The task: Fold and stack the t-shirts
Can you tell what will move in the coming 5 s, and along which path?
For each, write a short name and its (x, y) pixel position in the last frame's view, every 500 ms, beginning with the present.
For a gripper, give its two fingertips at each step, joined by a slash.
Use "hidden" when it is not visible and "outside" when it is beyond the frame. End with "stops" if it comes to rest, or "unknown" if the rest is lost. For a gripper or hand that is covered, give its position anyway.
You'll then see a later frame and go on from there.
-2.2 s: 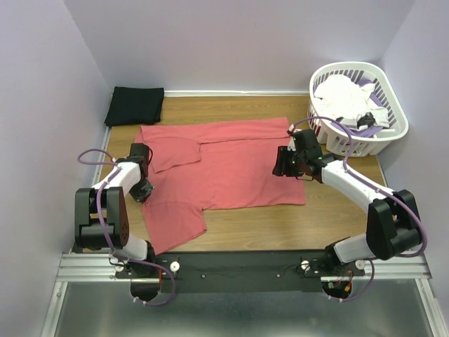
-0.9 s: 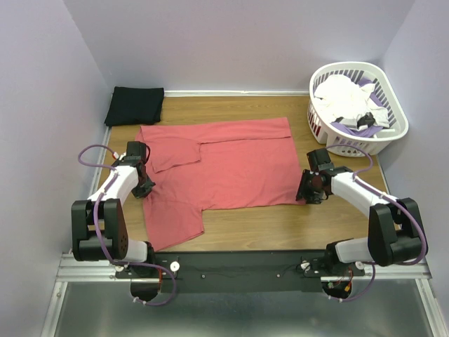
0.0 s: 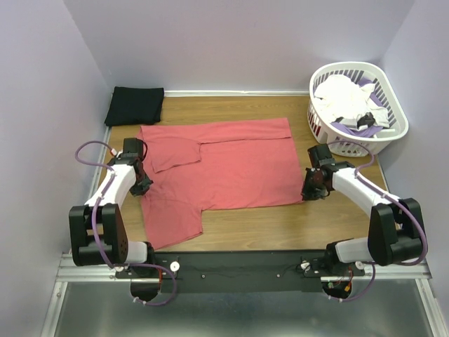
red t-shirt: (213, 173) (213, 168) (213, 163) (213, 159) (213, 157) (213, 156) (213, 156) (213, 156) (213, 155) (216, 150) (217, 148)
robot's left gripper: (143, 193)/(143, 193) (139, 184)/(139, 184) (140, 172)/(140, 172) (141, 165)/(141, 165) (140, 160)/(140, 160) (141, 159)/(141, 159) (132, 158)/(145, 150) (164, 192)/(177, 188) (175, 193)/(175, 193) (171, 153)/(171, 153) (169, 128)/(169, 128)
robot's right gripper: (304, 198)/(304, 198) (304, 180)/(304, 180) (302, 164)/(302, 164) (300, 154)/(300, 154) (299, 150)/(299, 150) (296, 151)/(296, 151) (288, 145)/(299, 147) (281, 152)/(297, 154) (281, 158)/(297, 160) (279, 159)/(294, 161) (276, 160)/(291, 161)

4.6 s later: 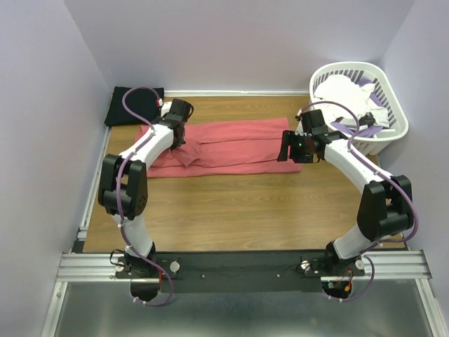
red t-shirt: (217, 148) (217, 148) (217, 148) (217, 148) (217, 154) (219, 163) (222, 171) (224, 180) (239, 182) (248, 183) (249, 183)
robot's left gripper: (169, 146)/(169, 146) (170, 125)/(170, 125) (156, 128)/(172, 125) (139, 164)/(148, 160) (135, 179)/(142, 175) (132, 167)/(140, 162) (139, 148)/(154, 140) (163, 170)/(176, 165) (190, 147)/(202, 145) (208, 128)/(222, 129) (195, 116)/(211, 114)
robot's right gripper: (279, 160)/(294, 161) (275, 160)/(289, 162) (276, 161)/(290, 162) (278, 161)/(288, 162) (283, 167)/(292, 170) (266, 218)/(276, 220) (252, 191)/(263, 189) (256, 206)/(267, 202) (248, 232)/(258, 228) (231, 223)/(242, 219) (250, 131)/(257, 130)

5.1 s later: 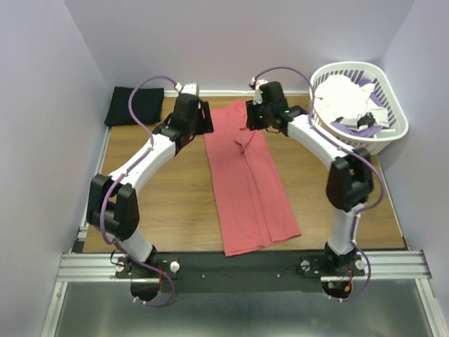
robot's left gripper: (195, 125)/(211, 123) (207, 140)/(221, 138) (215, 138)/(229, 135) (217, 140)/(231, 138) (223, 139)/(235, 137) (231, 138)/(240, 137) (234, 142)/(241, 140) (238, 140)/(238, 140) (234, 144)/(234, 144) (232, 144)/(232, 144) (229, 143)/(229, 143)
robot's right gripper: (247, 125)/(254, 123) (240, 128)/(245, 125) (238, 129)/(243, 125) (240, 129)/(241, 128) (241, 124)/(241, 124) (244, 121)/(244, 121) (242, 121)/(242, 121) (243, 118)/(243, 118) (245, 114)/(245, 114) (242, 114)/(242, 114) (239, 111)/(239, 111)

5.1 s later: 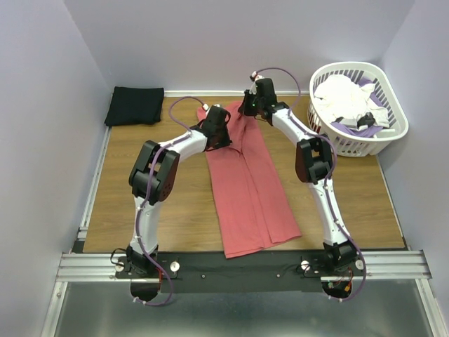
red t-shirt: (248, 183) (248, 183) (248, 183) (248, 183) (248, 183) (249, 182) (250, 181) (248, 178) (246, 168) stops
robot's left gripper: (228, 143)/(228, 143) (227, 143)/(227, 143) (227, 144)/(227, 144) (223, 144)/(225, 144) (220, 140)/(225, 138) (223, 142)/(227, 141) (220, 145)/(225, 144) (218, 133)/(222, 132) (217, 118)/(225, 117) (193, 104)/(206, 101) (165, 154)/(181, 152)
robot's right gripper: (239, 111)/(239, 111) (239, 110)/(239, 110) (234, 112)/(234, 112) (230, 113)/(236, 113) (233, 115)/(236, 116) (239, 132)/(241, 133) (247, 136)/(250, 137) (263, 156)/(268, 157) (255, 180)/(261, 181) (247, 206)/(255, 204) (256, 222)/(263, 221)

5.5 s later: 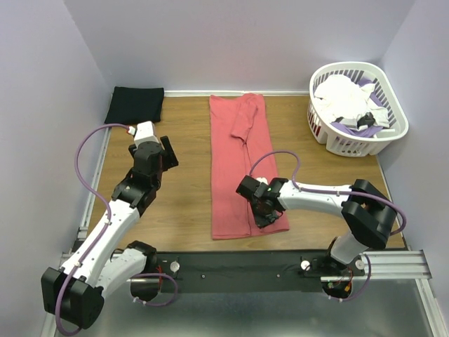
red t-shirt: (246, 168) (244, 170) (243, 171) (243, 171) (243, 171) (243, 171) (243, 171) (242, 168) (242, 156) (241, 143) (241, 140)
robot's left gripper: (152, 155)/(171, 150) (151, 154)/(170, 149) (169, 159)/(186, 156) (197, 194)/(213, 194) (201, 219)/(217, 219) (203, 230)/(216, 231) (208, 235)/(216, 236) (213, 238)/(213, 238) (216, 180)/(216, 180) (213, 146)/(213, 146) (212, 142)/(212, 142)
robot's right gripper: (261, 226)/(262, 226) (260, 227)/(260, 227) (251, 231)/(260, 229) (274, 231)/(287, 232) (277, 234)/(287, 235) (279, 235)/(279, 235) (279, 235)/(279, 235) (277, 235)/(277, 235) (273, 189)/(273, 189) (275, 155)/(275, 155) (272, 147)/(272, 147)

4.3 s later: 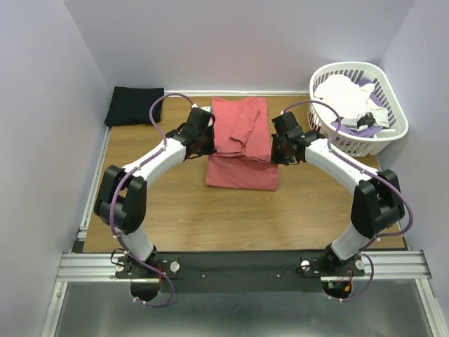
red t-shirt: (241, 145) (241, 141) (241, 140) (241, 140) (241, 140) (241, 140) (238, 157) (237, 159) stops
robot's left gripper: (214, 150)/(214, 150) (213, 141)/(213, 141) (213, 142)/(213, 142) (206, 145)/(216, 143) (225, 169)/(228, 169) (225, 173)/(227, 173) (220, 194)/(225, 194) (216, 201)/(217, 201) (207, 200)/(209, 199) (196, 185)/(204, 184) (192, 187)/(202, 185)
robot's right gripper: (274, 162)/(274, 162) (274, 150)/(274, 150) (271, 148)/(271, 148) (265, 144)/(271, 144) (243, 151)/(244, 151) (228, 142)/(228, 142) (242, 141)/(244, 141) (256, 193)/(257, 194) (260, 194)/(261, 195) (227, 195)/(228, 195) (234, 198)/(235, 199)

